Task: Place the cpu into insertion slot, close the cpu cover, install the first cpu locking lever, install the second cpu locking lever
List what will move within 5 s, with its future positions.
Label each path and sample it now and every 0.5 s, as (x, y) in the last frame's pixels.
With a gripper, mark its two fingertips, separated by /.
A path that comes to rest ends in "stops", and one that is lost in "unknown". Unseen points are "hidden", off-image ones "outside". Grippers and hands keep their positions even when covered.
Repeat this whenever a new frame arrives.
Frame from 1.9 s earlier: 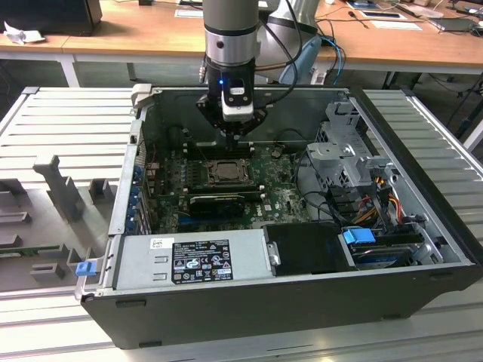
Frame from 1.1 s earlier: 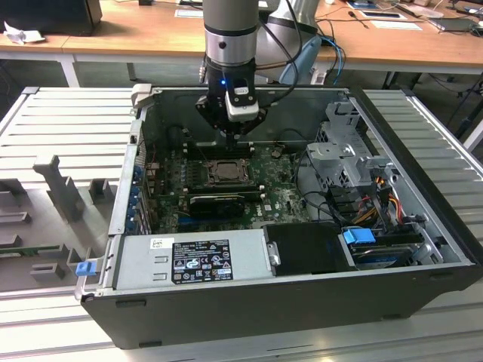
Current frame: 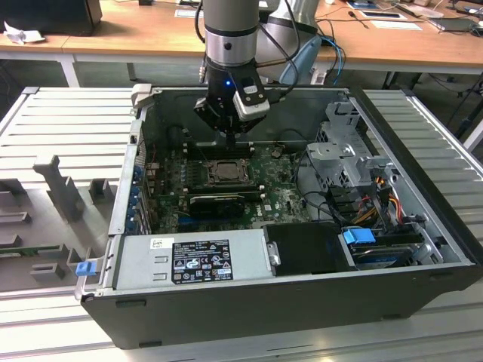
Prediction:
gripper: (231, 147)/(231, 147) (231, 147)/(231, 147) (230, 147)/(230, 147) (229, 147)/(229, 147) (227, 147)/(227, 147) (224, 147)/(224, 147) (222, 147)/(222, 147) (221, 147)/(221, 147) (220, 147)/(219, 147) stops

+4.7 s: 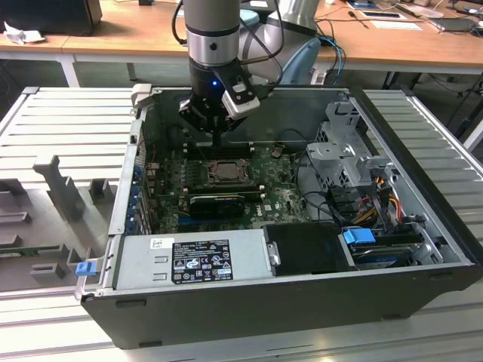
gripper: (217, 147)/(217, 147) (216, 147)/(216, 147) (215, 147)/(215, 147) (215, 145)/(214, 145) (213, 144)/(213, 144) (203, 145)/(203, 145) (198, 146)/(197, 146) (193, 148)/(193, 148) (189, 148)/(189, 148) (187, 146)/(187, 146) (188, 143)/(187, 143)

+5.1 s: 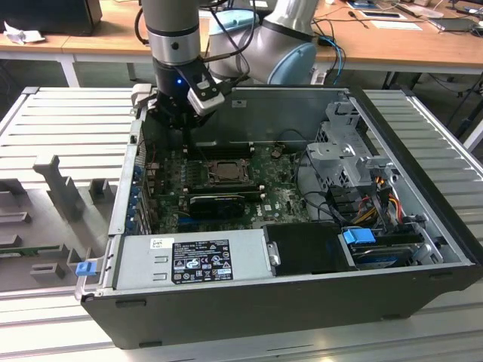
metal CPU locking lever: (198, 147) (200, 146) (203, 146) (205, 145) (206, 145) (206, 145) (207, 145) (208, 145) (219, 150) (223, 153) (223, 154)
gripper: (188, 143)/(188, 143) (194, 143)/(194, 143) (197, 143)/(197, 143) (198, 143)/(198, 143) (199, 143)/(199, 143) (201, 143)/(201, 143) (203, 143)/(202, 143) (204, 143)/(204, 143) (206, 143)/(205, 143) stops

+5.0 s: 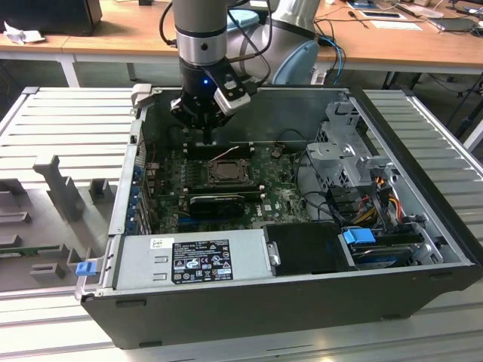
gripper: (208, 143)/(208, 143) (210, 143)/(210, 143) (211, 143)/(211, 143) (214, 143)/(213, 143) (218, 144)/(218, 144) (220, 145)/(219, 145) (221, 149)/(220, 149) (223, 150)/(223, 150) (226, 150)/(226, 150) (230, 150)/(230, 150) (232, 152)/(231, 152)

